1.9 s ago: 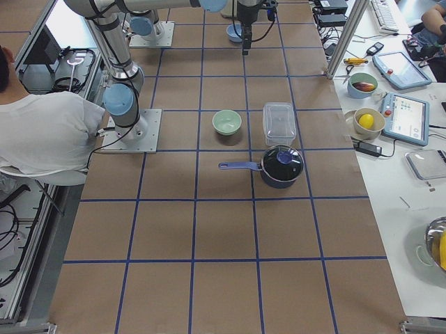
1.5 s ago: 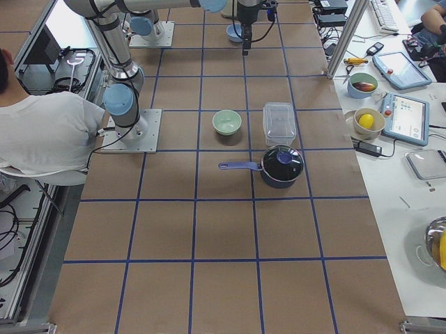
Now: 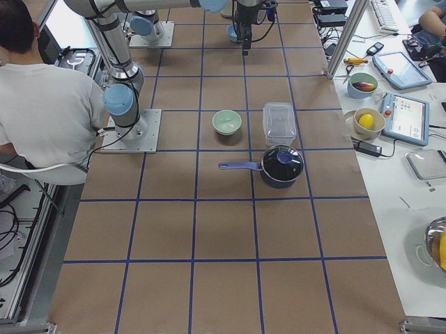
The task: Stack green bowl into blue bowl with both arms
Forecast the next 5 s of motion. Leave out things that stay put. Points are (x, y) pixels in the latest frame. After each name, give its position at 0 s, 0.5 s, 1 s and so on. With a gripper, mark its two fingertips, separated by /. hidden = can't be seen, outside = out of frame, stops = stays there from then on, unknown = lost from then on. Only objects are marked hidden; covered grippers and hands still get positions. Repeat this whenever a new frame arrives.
blue bowl: (236, 33) (237, 36) (238, 39) (235, 53) (235, 63) (238, 67) (240, 69) hidden hidden hidden hidden
right gripper: (245, 55)/(246, 51) (245, 55)/(246, 51) (245, 55)/(246, 51) (245, 55)/(246, 51) (245, 57)/(246, 53) (246, 63)/(247, 58) (241, 79)/(244, 75) (231, 111)/(235, 108) (228, 132)/(231, 127) stops
left gripper: (238, 40)/(238, 37) (239, 43)/(239, 40) (240, 45)/(240, 42) (237, 61)/(237, 58) (236, 69)/(236, 66) outside outside outside outside outside outside

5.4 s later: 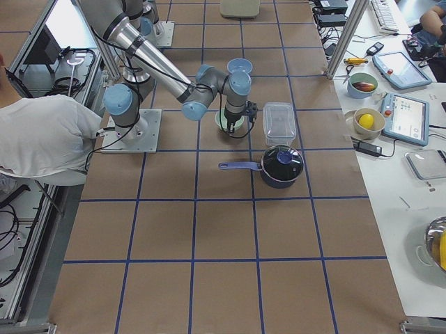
green bowl: (229, 120) (233, 99) (237, 77) (240, 65) stops
right gripper: (230, 133)/(231, 129) (232, 109)/(233, 106) (233, 85)/(235, 82) (234, 70)/(236, 67) (236, 68)/(237, 64) (237, 62)/(238, 58) (238, 56)/(239, 52) (239, 54)/(240, 50) (239, 57)/(240, 53) stops

